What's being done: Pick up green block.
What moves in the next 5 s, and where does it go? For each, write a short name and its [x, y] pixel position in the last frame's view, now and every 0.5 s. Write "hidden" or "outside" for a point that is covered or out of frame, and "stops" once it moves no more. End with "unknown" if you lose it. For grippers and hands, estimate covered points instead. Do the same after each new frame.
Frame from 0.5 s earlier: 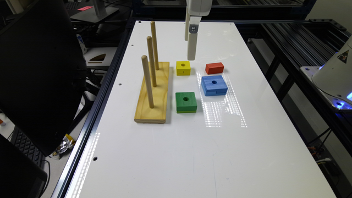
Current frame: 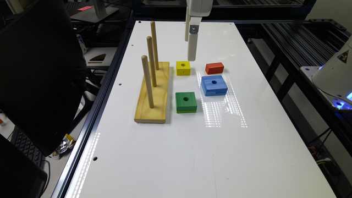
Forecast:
gripper: [190, 46] [191, 49] [190, 49] [190, 51] [186, 64] [185, 64] [185, 65] [183, 73] [182, 81] [182, 85] [181, 87]

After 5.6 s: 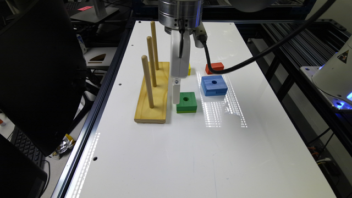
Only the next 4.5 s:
green block with yellow base: [186, 102] [186, 102] [186, 102] [186, 102] [186, 102] [186, 102] [186, 102] [186, 101] [186, 93] [186, 82]
gripper: [177, 87] [180, 90] [187, 90] [191, 90] [189, 90] [186, 100] [185, 99] [185, 99] [185, 97] [185, 81]

